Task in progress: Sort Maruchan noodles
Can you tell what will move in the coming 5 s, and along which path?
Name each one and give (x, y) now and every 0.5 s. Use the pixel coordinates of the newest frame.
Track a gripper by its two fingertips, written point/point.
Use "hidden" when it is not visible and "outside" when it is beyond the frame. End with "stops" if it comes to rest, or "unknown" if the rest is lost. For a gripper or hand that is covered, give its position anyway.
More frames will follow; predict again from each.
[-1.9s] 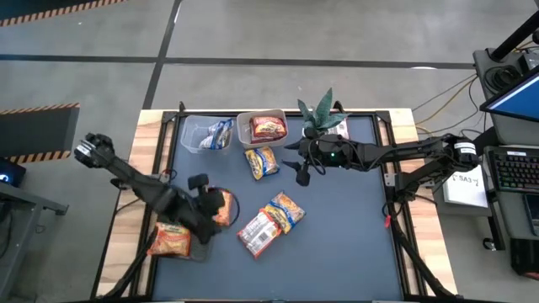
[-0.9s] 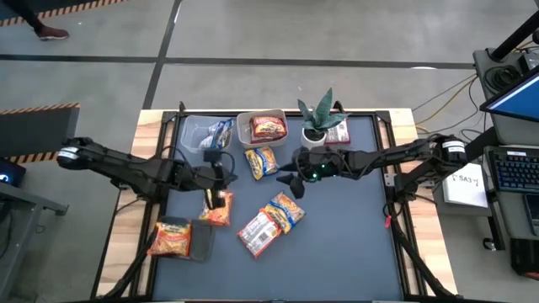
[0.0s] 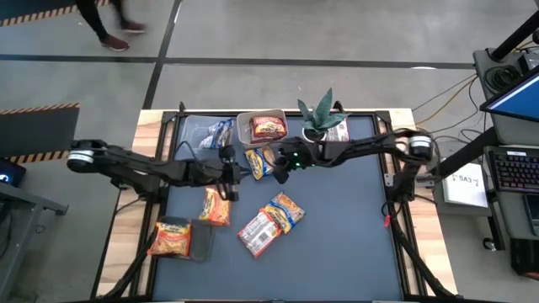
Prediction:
blue and yellow noodle packet: (262, 162) (260, 163) (265, 175) (269, 175) (269, 175) (266, 176) (262, 178) (263, 177) (262, 176) stops
robot's left gripper: (253, 171)/(253, 171) (257, 171)/(257, 171) (257, 174)/(257, 174) (263, 180)/(263, 180) (263, 182)/(263, 182) (261, 183)/(261, 183) (253, 183)/(253, 183) (255, 184)/(255, 184) (254, 186)/(254, 186) stops
robot's right gripper: (274, 163)/(274, 162) (266, 163)/(267, 162) (273, 173)/(273, 172) (286, 173)/(287, 172) (281, 172)/(282, 171) (276, 174)/(284, 168) (274, 176)/(284, 168) (272, 178)/(281, 170) (270, 178)/(278, 171) (261, 180)/(267, 173) (262, 179)/(266, 175)

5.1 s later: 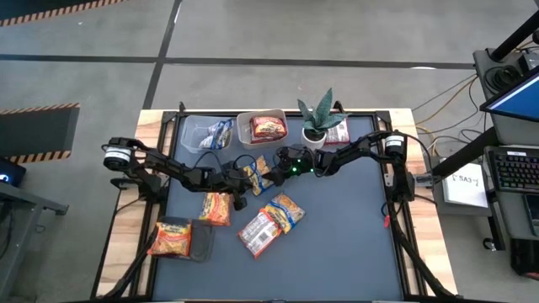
blue and yellow noodle packet: (259, 175) (259, 177) (258, 180) (257, 182) (256, 183) (258, 184) (259, 185) (260, 186) (261, 187) (249, 172) (226, 148)
robot's left gripper: (251, 187)/(251, 187) (253, 186)/(253, 186) (249, 179)/(249, 179) (248, 167)/(250, 177) (253, 171)/(256, 184) (255, 177)/(256, 186) (255, 178)/(257, 185) (255, 180)/(256, 187) (256, 180)/(256, 187) (254, 176)/(255, 182) (235, 151)/(236, 155)
robot's right gripper: (262, 179)/(265, 175) (262, 178)/(265, 176) (262, 181)/(264, 176) (261, 186)/(262, 180) (261, 187)/(262, 180) (261, 187)/(262, 181) (262, 186)/(263, 179) (263, 185)/(264, 178) (262, 184)/(264, 171) (270, 179)/(271, 164) (278, 171)/(278, 154)

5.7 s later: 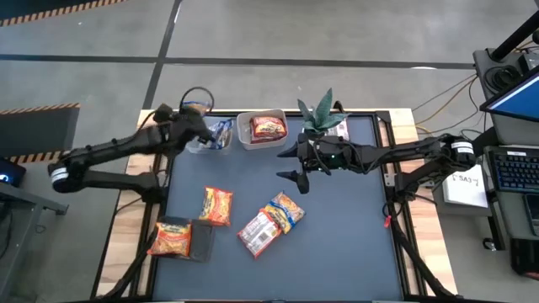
blue and yellow noodle packet: (195, 114) (199, 125) (202, 135) stops
dark plastic container: (184, 239) (184, 239) (184, 239) (184, 239) (184, 239) (184, 238) (185, 237) (185, 235) (186, 232) (188, 228) (190, 223)
orange noodle packet: (170, 240) (170, 240) (170, 240) (170, 240) (170, 240) (171, 238) (172, 235) (172, 232) (180, 229) (188, 224) (192, 217)
robot's left gripper: (191, 113)/(193, 114) (194, 124)/(196, 125) (201, 125)/(203, 127) (205, 121)/(210, 126) (221, 127)/(226, 134) (241, 181)/(242, 190) (221, 197)/(221, 202) (223, 199)/(223, 199) (234, 182)/(234, 182) (226, 195)/(226, 195) (244, 170)/(244, 170)
robot's right gripper: (277, 173)/(277, 157) (276, 174)/(277, 158) (277, 174)/(277, 158) (277, 174)/(278, 158) (277, 175)/(279, 160) (282, 187)/(283, 177) (284, 190)/(286, 181) (284, 188)/(286, 178) (283, 183)/(286, 173) stops

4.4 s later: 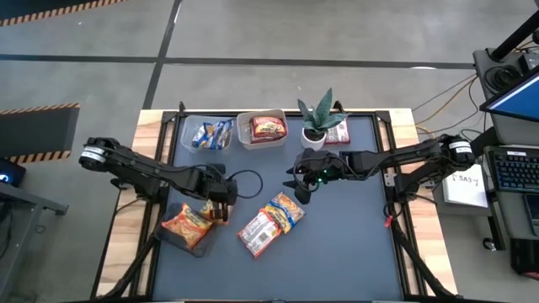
orange noodle packet: (217, 207) (220, 206) (220, 206) (220, 206) (226, 203) (237, 198) (245, 194) (247, 192) (248, 191) stops
robot's left gripper: (228, 192)/(228, 192) (239, 176)/(239, 176) (221, 187)/(221, 187) (222, 193)/(222, 193) (239, 186)/(239, 186) (226, 190)/(226, 190) (240, 186)/(240, 186) (229, 186)/(229, 186) (234, 196)/(234, 196) stops
robot's right gripper: (284, 183)/(286, 173) (284, 183)/(286, 174) (284, 183)/(286, 174) (284, 184)/(286, 173) (285, 184)/(287, 174) (286, 185)/(290, 176) (283, 180)/(289, 171) (272, 183)/(279, 175) (260, 187)/(267, 179) (258, 185)/(265, 178) (248, 189)/(252, 183)

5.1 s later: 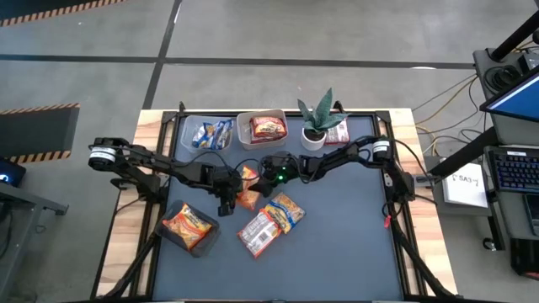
orange noodle packet: (248, 188) (249, 186) (250, 183) (253, 185) (257, 189) (257, 189) (258, 190) (257, 188) (244, 210) (235, 222) (227, 232)
robot's left gripper: (237, 197)/(237, 197) (237, 197)/(237, 197) (239, 186)/(239, 186) (241, 172)/(242, 180) (251, 176)/(252, 193) (257, 182)/(257, 195) (257, 186)/(257, 190) (255, 183)/(255, 187) (239, 201)/(239, 206) (206, 204)/(208, 208) (212, 205)/(214, 210)
robot's right gripper: (248, 189)/(252, 183) (250, 188)/(252, 185) (252, 183)/(253, 180) (257, 189)/(257, 184) (258, 192)/(259, 187) (259, 192)/(259, 187) (260, 195)/(260, 183) (269, 187)/(269, 170) (274, 173)/(276, 154) (276, 173)/(277, 155) (277, 174)/(279, 157)

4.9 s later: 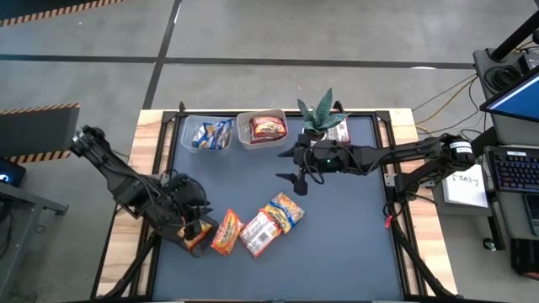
orange noodle packet: (227, 232) (227, 233) (227, 234) (227, 234) (227, 234) (227, 234) (228, 234) (228, 233) (217, 231) (200, 227) (185, 224)
robot's left gripper: (210, 205)/(212, 209) (217, 203)/(221, 213) (227, 211)/(232, 223) (227, 212)/(236, 221) (223, 212)/(233, 221) (223, 213)/(233, 222) (227, 218)/(236, 225) (233, 224)/(239, 228) (234, 224)/(236, 225) (236, 215)/(237, 216) (192, 212)/(192, 212)
robot's right gripper: (276, 174)/(278, 157) (278, 175)/(280, 157) (285, 167)/(286, 150) (285, 166)/(287, 149) stops

